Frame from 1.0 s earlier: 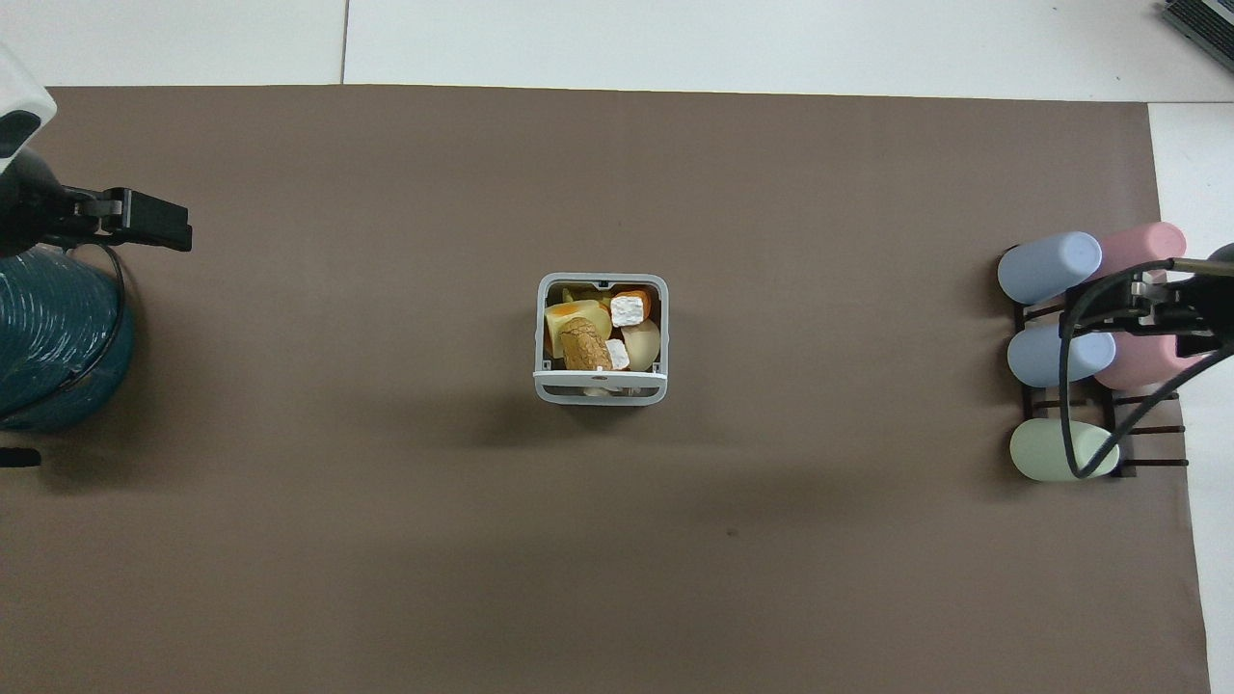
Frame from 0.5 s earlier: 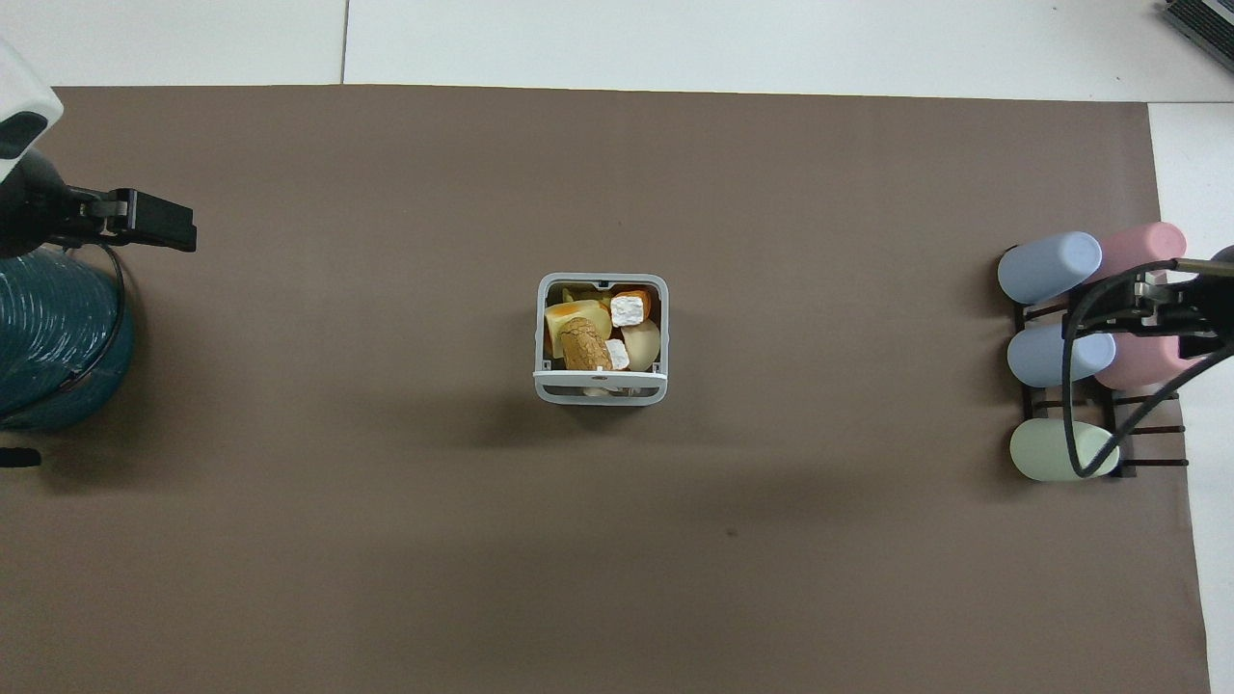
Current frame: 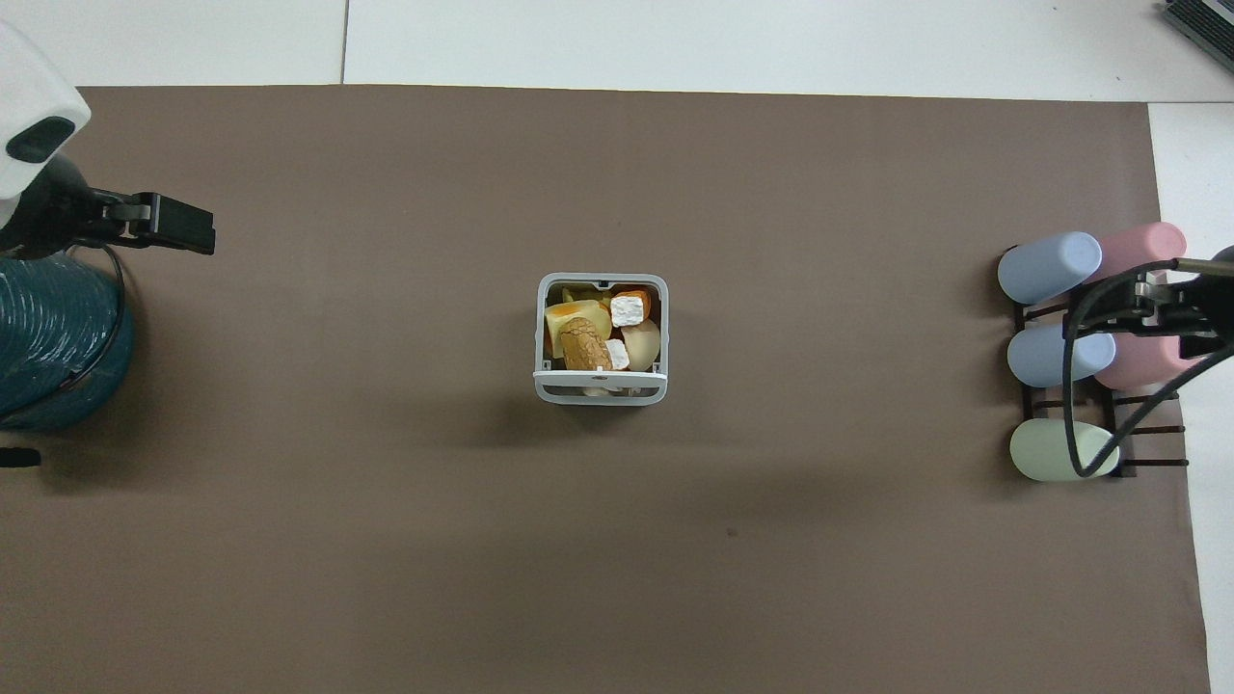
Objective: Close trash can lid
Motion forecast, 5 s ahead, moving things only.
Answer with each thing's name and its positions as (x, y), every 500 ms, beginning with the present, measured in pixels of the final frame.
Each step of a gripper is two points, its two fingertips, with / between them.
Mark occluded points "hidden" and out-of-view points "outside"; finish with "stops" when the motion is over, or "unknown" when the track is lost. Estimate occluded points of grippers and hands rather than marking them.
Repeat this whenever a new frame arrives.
white trash can lid: (602, 384) (602, 384) (602, 384) (602, 381) (602, 367) (602, 351) (602, 344) stops
robot's left gripper: (223, 242)/(125, 234) (351, 312)/(340, 311) (491, 383)/(490, 383) (567, 397)/(566, 397) (584, 353)/(583, 353) (588, 321)/(587, 321) (589, 302)/(588, 302) (591, 285)/(590, 285) (595, 278)/(594, 278) stops

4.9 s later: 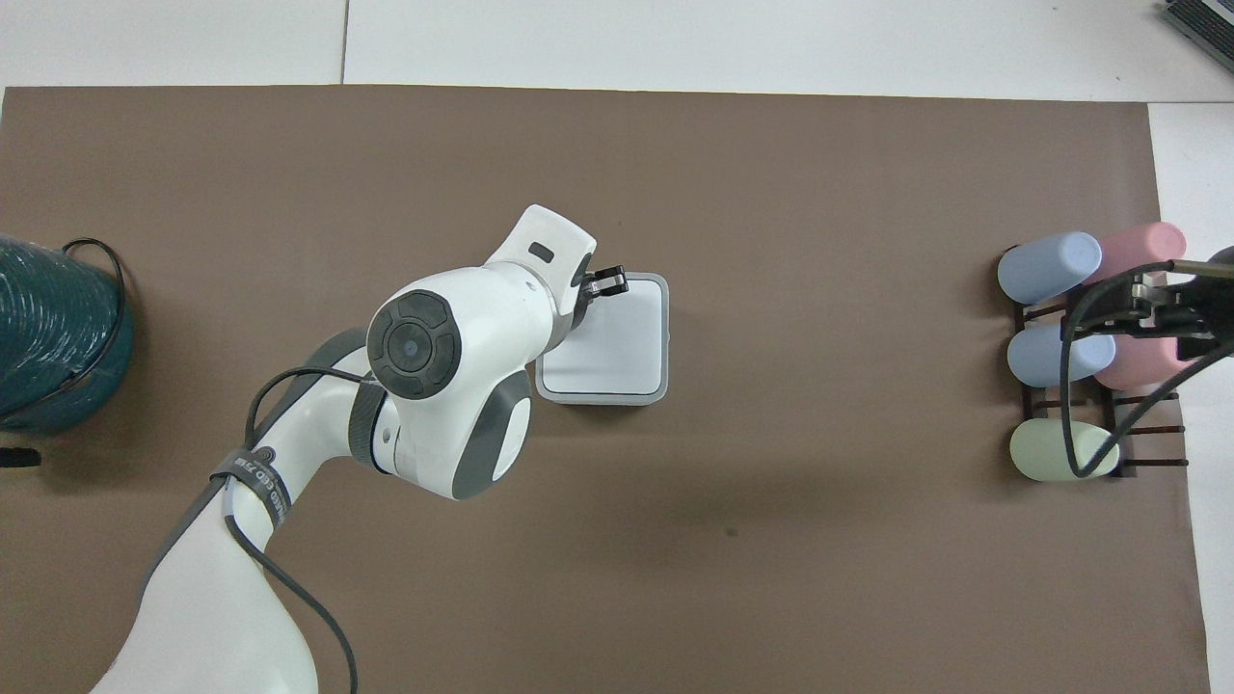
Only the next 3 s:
robot's left gripper: (597, 276)/(595, 276) (580, 267)/(579, 267) (509, 252)/(508, 253) (294, 233)/(293, 233) (181, 248)/(154, 247) (207, 246)/(99, 240) (220, 242)/(111, 237)

